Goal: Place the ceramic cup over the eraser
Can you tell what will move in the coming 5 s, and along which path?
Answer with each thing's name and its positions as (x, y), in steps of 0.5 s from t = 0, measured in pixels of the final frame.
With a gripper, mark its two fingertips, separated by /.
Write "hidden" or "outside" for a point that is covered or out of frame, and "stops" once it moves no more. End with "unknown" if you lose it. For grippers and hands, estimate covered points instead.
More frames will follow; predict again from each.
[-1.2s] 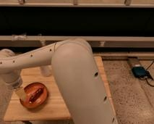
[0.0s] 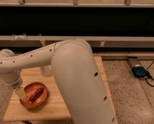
robot's right gripper: (24, 102)/(16, 89) (24, 102)/(16, 89) (24, 101)/(16, 89) (27, 97)/(18, 86) (35, 85)/(26, 75) (40, 76)/(31, 67) (43, 73)/(34, 65) (44, 71)/(35, 63) (46, 70)/(37, 62) (46, 71)/(40, 65) (44, 70)/(42, 68)

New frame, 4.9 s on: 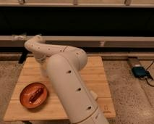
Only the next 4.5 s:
white ceramic cup: (45, 70) (42, 72) (40, 74) (42, 79) (49, 78) (58, 80) (62, 82) (63, 85) (64, 89) (63, 90)
robot's right gripper: (44, 70)/(42, 68) (44, 71)/(41, 68) (39, 73)/(36, 70) (39, 78)/(36, 74) (47, 78)/(44, 73) (56, 79)/(54, 74) (61, 82)/(59, 75) (63, 88)/(58, 74) (64, 91)/(60, 78) (64, 92)/(59, 79)

